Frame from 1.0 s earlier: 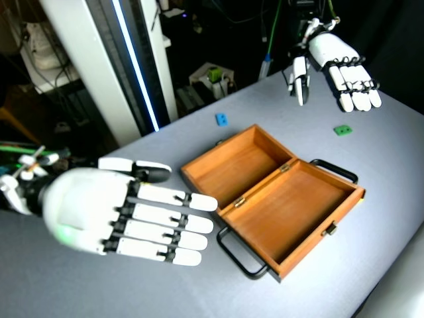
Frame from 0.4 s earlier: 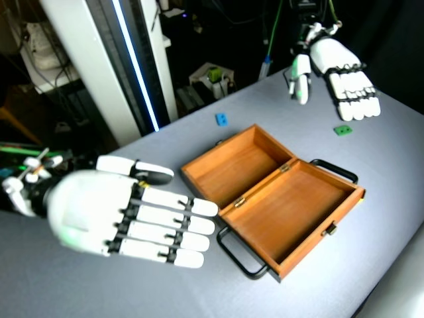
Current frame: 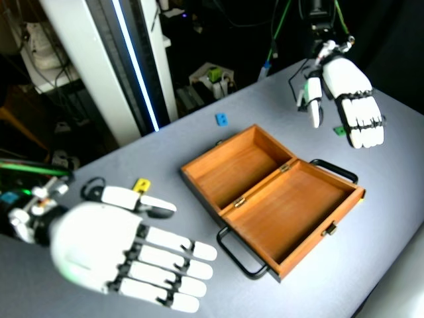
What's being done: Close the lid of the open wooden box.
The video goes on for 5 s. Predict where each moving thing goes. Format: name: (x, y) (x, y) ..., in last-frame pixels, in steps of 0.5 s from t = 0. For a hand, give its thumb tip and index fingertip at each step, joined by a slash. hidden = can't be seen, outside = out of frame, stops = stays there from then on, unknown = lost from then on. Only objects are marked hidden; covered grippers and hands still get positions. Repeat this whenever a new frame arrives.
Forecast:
wooden box with hinged lid: (270, 196) (270, 196) (270, 196) (269, 196) (267, 192) (258, 177) (250, 165) (245, 159) (239, 152) (237, 153) (235, 154)
left robot hand: (174, 211)/(216, 254) (191, 237)/(231, 278) (198, 242)/(234, 282) (203, 235)/(238, 273) (206, 226)/(244, 263) (211, 215)/(251, 251) (206, 203)/(248, 236) (195, 192)/(239, 222) (183, 181)/(230, 207) (181, 179)/(230, 203) (179, 176)/(229, 199)
right robot hand: (317, 127)/(357, 147) (313, 143)/(352, 169) (306, 154)/(344, 180) (302, 155)/(340, 180) (300, 149)/(339, 171) (298, 136)/(339, 161) (295, 125)/(334, 154) (291, 116)/(327, 147) (286, 107)/(320, 140) (285, 109)/(317, 141) (284, 111)/(314, 142)

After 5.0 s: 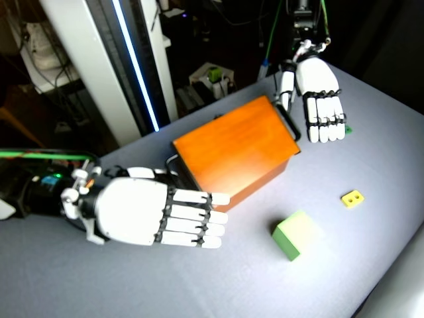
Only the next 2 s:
wooden box with hinged lid: (235, 154) (233, 158) (231, 166) stops
left robot hand: (179, 176)/(229, 199) (170, 172)/(223, 191) (162, 176)/(217, 195) (164, 167)/(215, 187) (170, 151)/(219, 172)
right robot hand: (284, 111)/(314, 142) (275, 117)/(303, 145) (276, 120)/(303, 146) (283, 111)/(319, 132) (294, 99)/(343, 111)

